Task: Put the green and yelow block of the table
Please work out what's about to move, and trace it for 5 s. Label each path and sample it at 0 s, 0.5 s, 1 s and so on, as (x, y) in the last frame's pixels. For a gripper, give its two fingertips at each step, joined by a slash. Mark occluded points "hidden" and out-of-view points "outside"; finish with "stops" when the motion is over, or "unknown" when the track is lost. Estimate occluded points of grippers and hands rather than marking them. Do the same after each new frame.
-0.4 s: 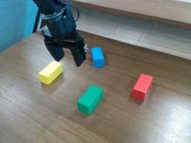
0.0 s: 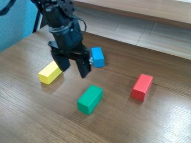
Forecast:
green block: (90, 100) (90, 100) (90, 100) (91, 101) (85, 92) (67, 69) (53, 61) (50, 63) (47, 64) (47, 64) (49, 64)
black robot gripper: (66, 70)/(85, 76) (74, 81)/(93, 88) (83, 92)/(102, 100) (87, 100)/(103, 107) (79, 94)/(93, 99) (61, 71)/(74, 76) (47, 64)/(61, 68) (44, 65)/(57, 69) (40, 66)/(53, 71) (39, 65)/(55, 70) (40, 64)/(59, 68)

